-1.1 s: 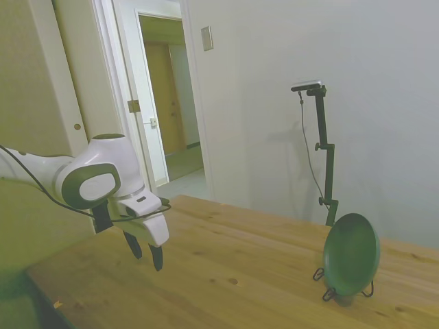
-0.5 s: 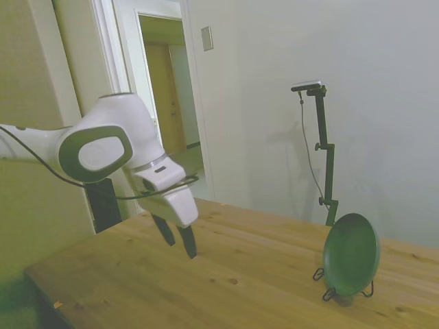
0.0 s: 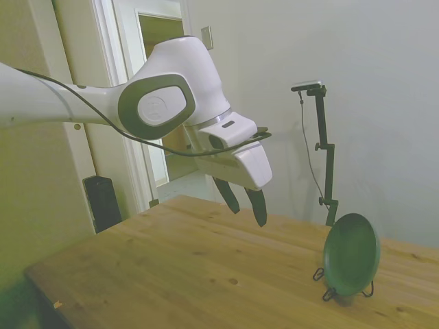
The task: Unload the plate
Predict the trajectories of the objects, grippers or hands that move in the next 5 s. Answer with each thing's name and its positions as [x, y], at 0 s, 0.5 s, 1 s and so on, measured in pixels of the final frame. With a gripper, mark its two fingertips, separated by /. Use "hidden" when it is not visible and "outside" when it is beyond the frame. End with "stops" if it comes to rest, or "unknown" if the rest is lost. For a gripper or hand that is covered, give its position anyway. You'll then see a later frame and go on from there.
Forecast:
green plate: [351, 254] [351, 254] [351, 254] [351, 254] [351, 254] [351, 254] [352, 254] [353, 255] [339, 227] [297, 193] [265, 195]
black wire plate stand: [345, 273] [345, 273] [345, 273] [345, 273] [345, 273] [345, 273] [346, 273] [347, 273] [339, 267] stops
gripper: [261, 224]/[237, 212] [327, 225]/[293, 217] [388, 217]/[347, 207] [402, 219]/[358, 211] [401, 231]/[359, 224] [404, 239]/[362, 233] [402, 243]/[367, 237] [388, 240]/[373, 237] [378, 225]/[377, 225] [325, 176]/[325, 176] [286, 195]/[285, 195]

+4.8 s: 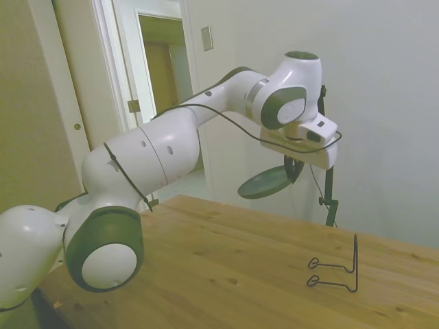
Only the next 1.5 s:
green plate: [266, 182] [263, 213] [262, 234] [265, 239]
gripper: [295, 180]/[295, 180] [282, 218]/[282, 218] [288, 244]/[288, 244] [290, 247]/[290, 247]

